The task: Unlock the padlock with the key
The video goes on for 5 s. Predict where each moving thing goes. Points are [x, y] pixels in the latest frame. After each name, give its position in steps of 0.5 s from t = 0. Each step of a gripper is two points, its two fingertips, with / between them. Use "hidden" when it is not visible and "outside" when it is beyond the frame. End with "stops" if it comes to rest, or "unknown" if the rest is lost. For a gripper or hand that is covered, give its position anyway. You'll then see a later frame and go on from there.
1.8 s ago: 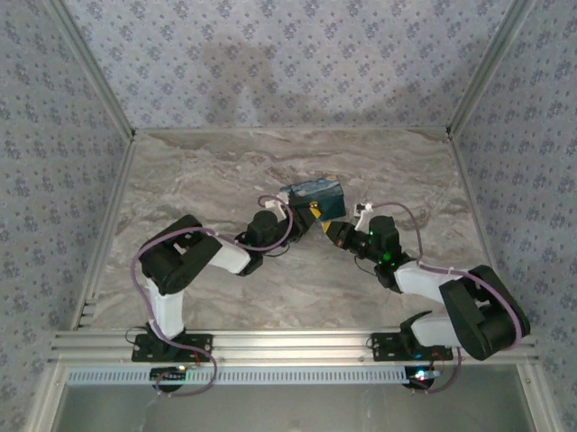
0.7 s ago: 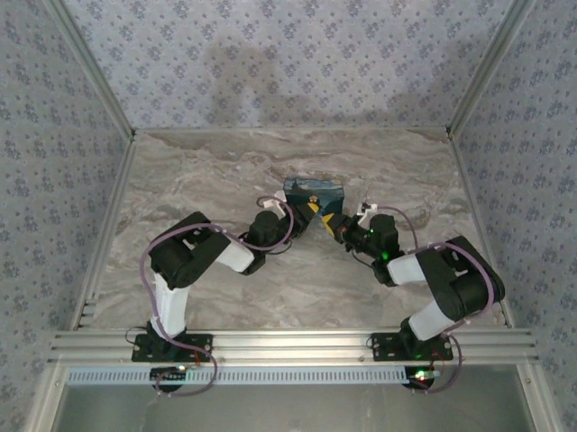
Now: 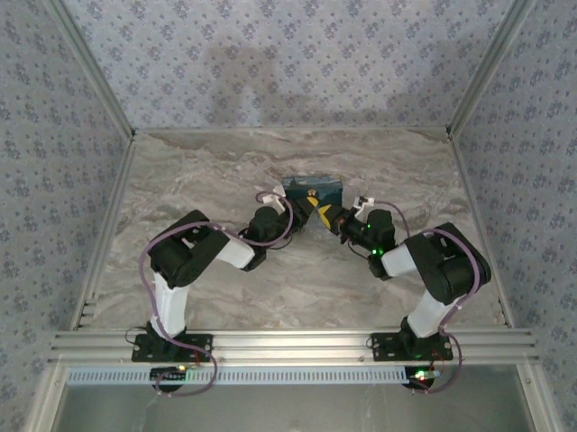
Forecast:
blue Starry Night box: [313, 195] [310, 192] [325, 209] [326, 211] [327, 212] [327, 212] [327, 212] [326, 212] [326, 213] stops
robot's left gripper: [317, 203]/[317, 202] [314, 200]/[315, 199] [325, 225]/[325, 224] [327, 229]/[327, 228] [327, 229]/[327, 228] [326, 229]/[327, 228] [326, 229]/[326, 228] [325, 230]/[325, 229] [325, 228]/[326, 227] [325, 228]/[325, 227] [312, 245]/[317, 239]
robot's right gripper: [320, 210]/[320, 210] [317, 205]/[317, 206] [325, 233]/[333, 237] [327, 240]/[342, 238] [324, 241]/[336, 236] [324, 240]/[335, 236] [327, 240]/[328, 240] [322, 241]/[334, 235] [322, 241]/[332, 236] [326, 238]/[327, 238] [323, 254]/[323, 254]

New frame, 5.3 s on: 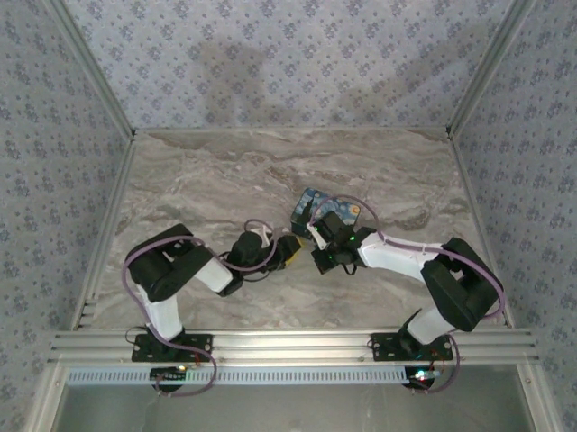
small blue padlock with key: hidden hidden hidden hidden hidden hidden [260, 237] [253, 242] hidden hidden [256, 255]
robot's left gripper: [298, 250]/[303, 243] [278, 203]/[289, 196] [289, 209]/[301, 206] [297, 210]/[305, 208] [283, 208]/[294, 204] [255, 210]/[269, 205] [213, 239]/[239, 230] [197, 255]/[223, 241] [197, 257]/[222, 242] [197, 257]/[222, 241] [180, 211]/[213, 205]
robot's right gripper: [320, 258]/[321, 257] [321, 257]/[322, 257] [320, 255]/[320, 255] [312, 252]/[313, 252] [304, 242]/[304, 242] [304, 238]/[305, 237] [281, 243]/[282, 243] [259, 255]/[260, 254] [255, 263]/[256, 262] [263, 257]/[273, 250] [344, 189]/[377, 188]

